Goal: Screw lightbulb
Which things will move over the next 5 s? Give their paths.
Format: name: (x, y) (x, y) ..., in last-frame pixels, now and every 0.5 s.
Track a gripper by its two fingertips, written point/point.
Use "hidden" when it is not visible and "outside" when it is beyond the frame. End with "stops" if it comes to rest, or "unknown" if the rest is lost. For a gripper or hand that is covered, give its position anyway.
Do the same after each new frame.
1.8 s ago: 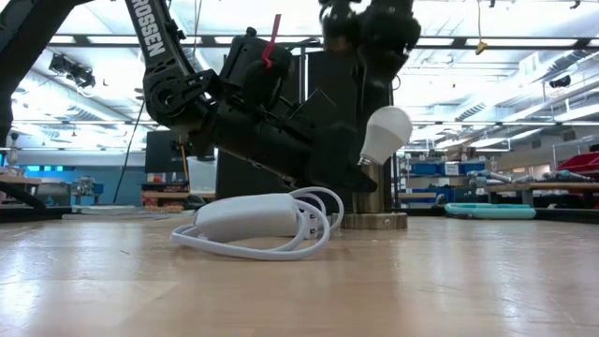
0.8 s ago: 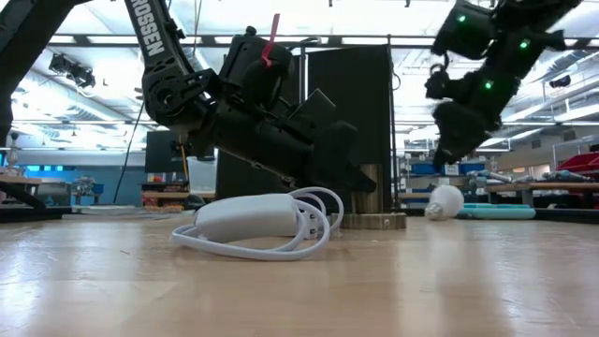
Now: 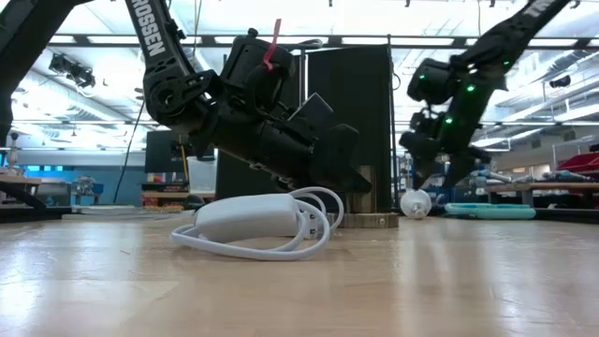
white lightbulb: (416, 204) (405, 204) (399, 203) (393, 202) (397, 202) (405, 203) (405, 204) (401, 203) (398, 198) (391, 171) (381, 132)
robot's left gripper: (350, 188)/(367, 186) (351, 189)/(367, 187) (351, 191)/(367, 189) (349, 193)/(365, 192) (347, 198)/(363, 196) (350, 199)/(366, 194) (350, 200)/(366, 196) stops
robot's right gripper: (414, 188)/(441, 190) (396, 207)/(421, 206) (396, 207)/(412, 205) (394, 200)/(403, 200) (405, 191)/(412, 192) (422, 195)/(426, 196) (411, 198)/(424, 199) (394, 217)/(406, 215) (395, 217)/(402, 217) (383, 175)/(389, 178) (373, 136)/(377, 143)

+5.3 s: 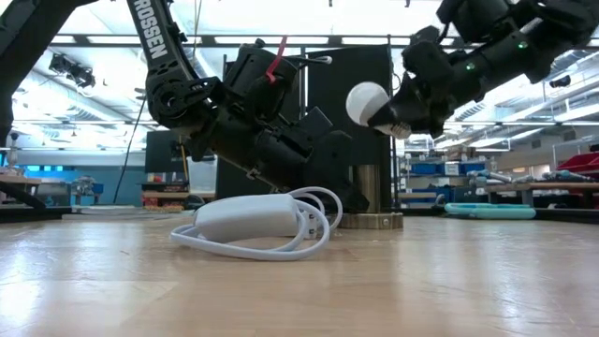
white lightbulb: (374, 109) (376, 98) (377, 88) (377, 94) (377, 97) (375, 97) (373, 97) (372, 96) (361, 98) (349, 109) (352, 124)
white cord with switch: (256, 224) (252, 224) (247, 224) (235, 224) stops
robot's left gripper: (351, 205)/(367, 201) (352, 204)/(367, 200) (362, 201)/(376, 198) (335, 192)/(348, 191) (316, 159)/(328, 156) (316, 145)/(330, 141) (322, 134)/(337, 130) (320, 133)/(335, 130) (316, 126)/(331, 124) (306, 114)/(320, 112) (313, 116)/(328, 113)
robot's right gripper: (370, 123)/(374, 131) (378, 84)/(379, 98) (366, 98)/(366, 111) (365, 105)/(366, 118) (365, 108)/(366, 121) (364, 107)/(365, 118) (360, 107)/(361, 118) (360, 108)/(361, 119) (342, 95)/(344, 106) (331, 132)/(333, 140) (333, 147)/(336, 153)

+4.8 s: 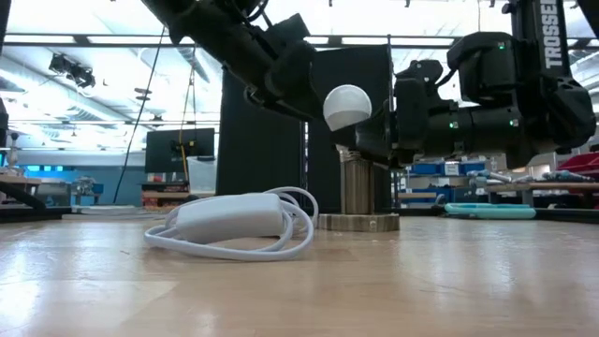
white lightbulb: (347, 120) (359, 130) stops
white cord with switch: (232, 224) (232, 224) (232, 224) (241, 225) (260, 225) stops
robot's left gripper: (311, 113)/(326, 110) (316, 116)/(331, 112) (306, 135)/(320, 131) (315, 200)/(330, 196) (335, 198)/(352, 195) (336, 195)/(353, 193) (345, 182)/(361, 178) (364, 188)/(378, 185) (360, 190)/(375, 187) (355, 191)/(371, 187) (352, 192)/(369, 188)
robot's right gripper: (329, 140)/(332, 147) (342, 155)/(345, 159) (343, 157)/(345, 162) (343, 157)/(345, 162) (343, 157)/(345, 163) (343, 158)/(346, 163) (343, 158)/(346, 163) (342, 156)/(345, 161) (344, 158)/(346, 164) (347, 162)/(353, 167) (338, 169)/(352, 172)

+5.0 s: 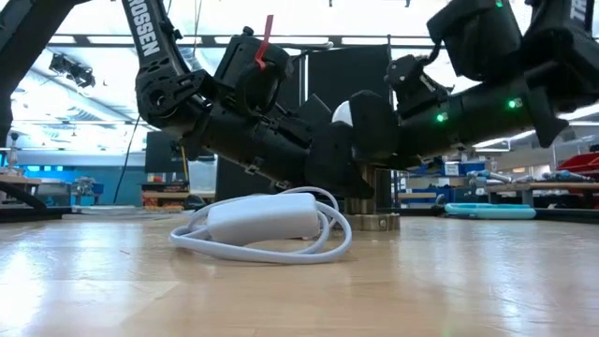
robot's right gripper: (338, 169)/(352, 172) (340, 162)/(356, 167) (351, 155)/(366, 160) (355, 140)/(370, 146) (357, 145)/(370, 151) (380, 132)/(380, 131) (369, 146)/(363, 140) (359, 153)/(349, 146) (360, 153)/(352, 147) (365, 154)/(356, 154) (373, 156)/(363, 158)

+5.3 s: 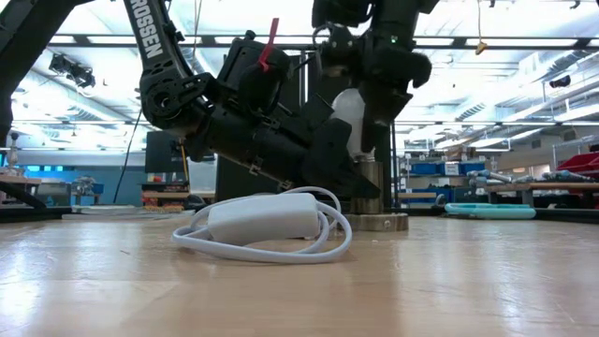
robot's right gripper: (368, 148)/(359, 151) (386, 152)/(372, 155) (389, 144)/(378, 150) (379, 132)/(360, 148) (371, 145)/(349, 162) (357, 145)/(343, 156) (355, 154)/(347, 162) (349, 162)/(348, 166) (342, 160)/(349, 165) (339, 155)/(346, 163) (349, 151)/(350, 157)

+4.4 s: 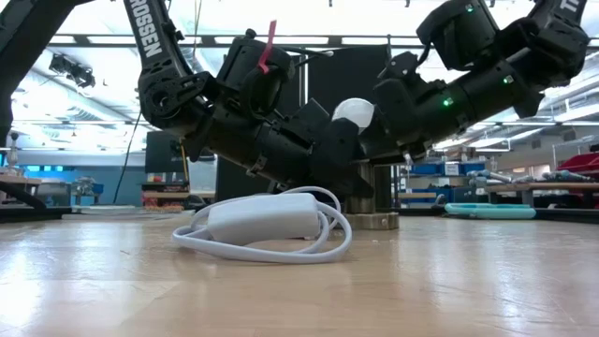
white lightbulb: (357, 132) (361, 130) (366, 128) (371, 122) (374, 119) (372, 121) (370, 122) (368, 124) stops
metal lamp socket base: (360, 200) (363, 200) (367, 200) (375, 200) (379, 200) (378, 200) stops
robot's left gripper: (351, 193)/(369, 186) (354, 192)/(371, 186) (362, 193)/(378, 187) (374, 194)/(386, 186) (376, 194)/(387, 185) (376, 195)/(386, 187) (369, 196)/(382, 188) stops
robot's right gripper: (341, 157)/(348, 163) (345, 153)/(350, 160) (361, 157)/(352, 160) (377, 150)/(355, 154) (372, 147)/(348, 153) (363, 148)/(349, 153) (351, 159)/(346, 162) (351, 157)/(355, 161) (342, 161)/(350, 164) (349, 161)/(359, 166) (393, 158)/(384, 165)

